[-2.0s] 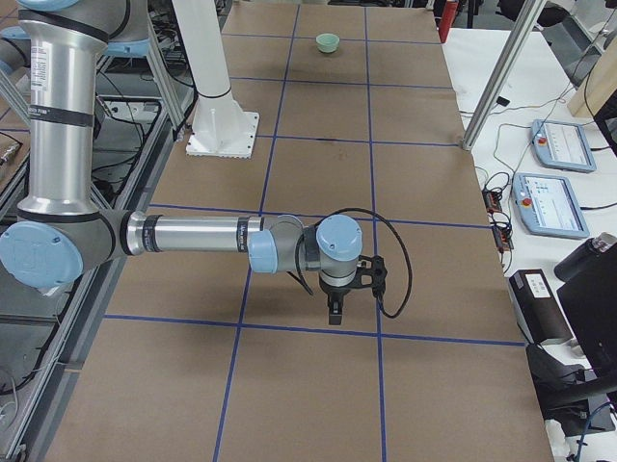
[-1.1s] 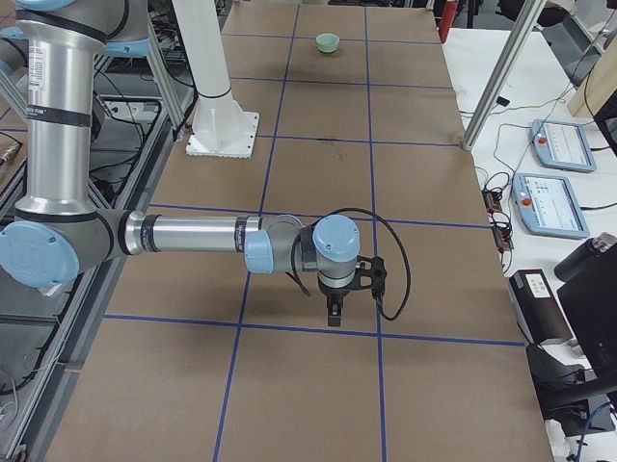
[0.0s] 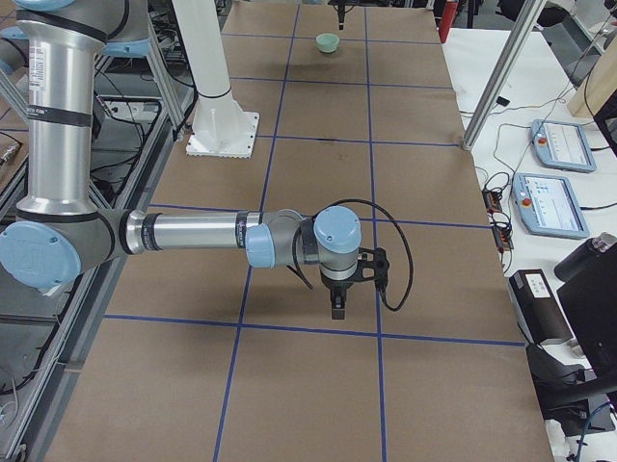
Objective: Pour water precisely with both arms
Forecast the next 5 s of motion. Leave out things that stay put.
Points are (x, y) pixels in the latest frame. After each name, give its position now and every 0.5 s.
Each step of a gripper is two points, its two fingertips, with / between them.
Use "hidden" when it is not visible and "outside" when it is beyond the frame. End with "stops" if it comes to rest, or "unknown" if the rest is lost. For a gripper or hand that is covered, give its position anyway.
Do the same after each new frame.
pale green bowl: (328, 42) (328, 42) (328, 42) (328, 42) (328, 38) (328, 33) (341, 49) (357, 70) (372, 91) (368, 108) (364, 125)
robot's left gripper: (340, 25)/(340, 32) (331, 30)/(331, 37) (327, 32)/(327, 39) (326, 36)/(325, 42) (325, 41)/(325, 42) (324, 33)/(324, 33) (346, 29)/(346, 29) (364, 49)/(365, 49) (364, 88)/(364, 88) (362, 118)/(363, 118) (359, 126)/(359, 127)
robot's right gripper: (338, 278)/(338, 312) (339, 278)/(339, 311) (339, 278)/(339, 311) (339, 278)/(339, 312) (339, 278)/(339, 311) (340, 277)/(341, 310) (341, 275)/(342, 308) (341, 271)/(342, 305) (347, 266)/(349, 300) (352, 263)/(355, 296) (352, 263)/(355, 295)

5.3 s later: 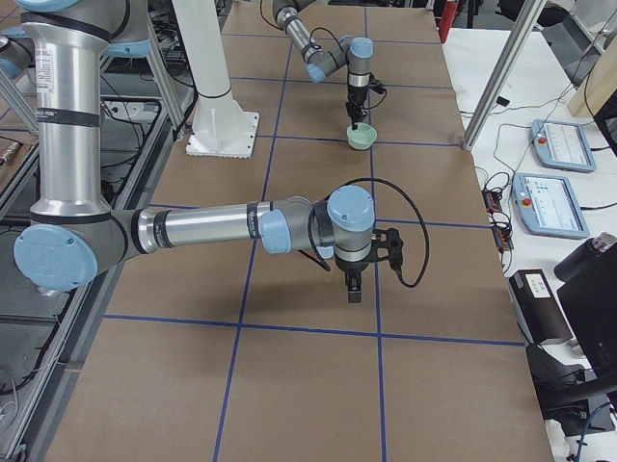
robot's left gripper: (354, 130)/(355, 130) (356, 120)/(365, 126) (376, 75)/(389, 81) (372, 56)/(382, 62) (372, 55)/(382, 61) (372, 56)/(382, 62) (370, 57)/(380, 63) (369, 57)/(379, 64) stops
robot's right gripper: (351, 263)/(354, 296) (351, 264)/(353, 296) (350, 257)/(350, 289) (335, 232)/(333, 262) (312, 218)/(305, 245) (306, 221)/(298, 248) (301, 221)/(291, 245) (292, 219)/(282, 240) (301, 226)/(292, 246) (306, 228)/(299, 248) (307, 228)/(301, 248)

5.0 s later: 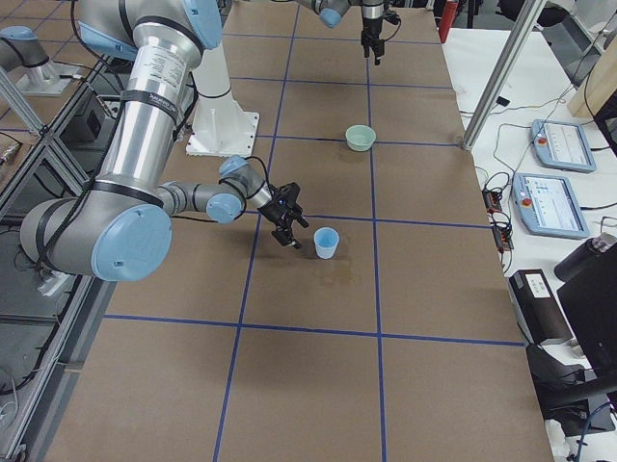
robot's right gripper: (307, 228)/(301, 248) (307, 226)/(300, 246) (311, 231)/(304, 250) (315, 230)/(309, 249) (316, 232)/(310, 251) (317, 234)/(311, 253) (319, 237)/(313, 256) (322, 236)/(316, 255) (324, 237)/(318, 255) stops

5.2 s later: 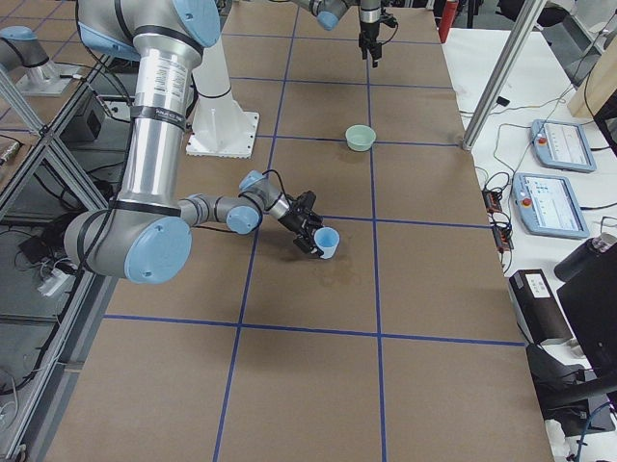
light blue cup: (326, 243) (328, 241) (332, 238) (336, 235) (339, 226) (339, 190) (339, 154) (340, 125) (341, 125) (343, 129) (344, 130)
robot's left gripper: (364, 61)/(374, 69) (365, 61)/(374, 69) (365, 61)/(374, 68) (365, 61)/(374, 68) (365, 60)/(374, 67) (364, 59)/(373, 66) (362, 53)/(369, 60) (357, 44)/(359, 52) stops
robot's right gripper: (329, 237)/(323, 255) (333, 237)/(327, 254) (334, 238)/(329, 255) (338, 240)/(334, 254) (344, 228)/(341, 242) (344, 185)/(346, 200) (343, 140)/(351, 151) (335, 124)/(345, 133) (336, 127)/(347, 134) stops

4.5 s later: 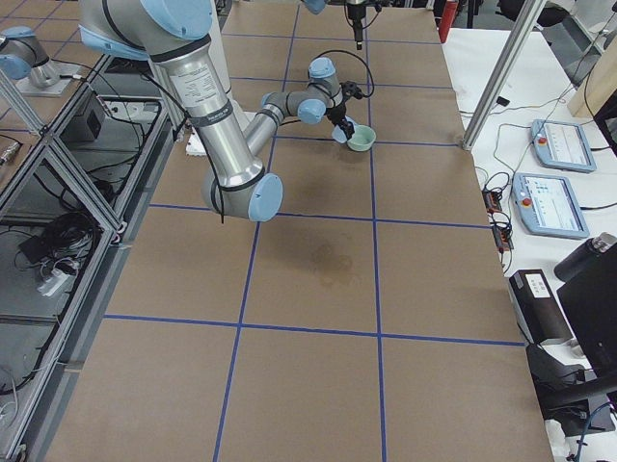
robot's right gripper: (338, 131)/(349, 139) (339, 130)/(349, 139) (339, 135)/(349, 143) (338, 133)/(348, 140) (338, 133)/(349, 140) (338, 133)/(349, 139) (339, 135)/(351, 140) (339, 134)/(350, 138) (340, 132)/(351, 136) (341, 128)/(352, 132) (344, 119)/(355, 124)

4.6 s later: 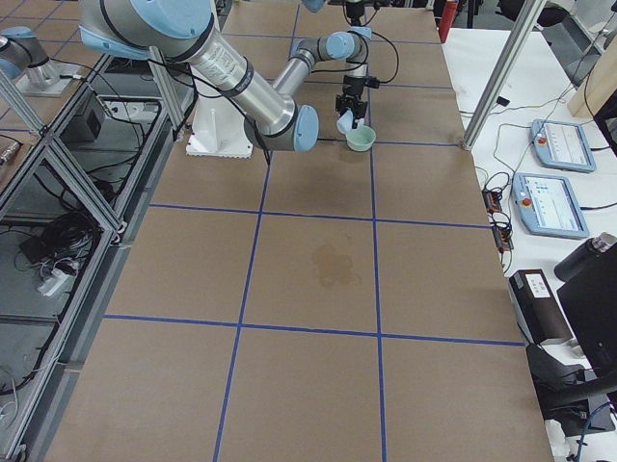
light blue cup: (348, 121) (356, 124) (364, 128) (372, 131) (365, 183) (358, 232) (350, 249) (342, 267) (337, 279) stops
robot's right gripper: (341, 126)/(353, 130) (346, 115)/(358, 121) (357, 114)/(367, 125) (366, 133)/(372, 147) (375, 184)/(374, 199) (361, 234)/(357, 251) (352, 258)/(347, 276) (344, 273)/(341, 291) (344, 274)/(341, 292) (342, 275)/(339, 293) (340, 279)/(337, 297)

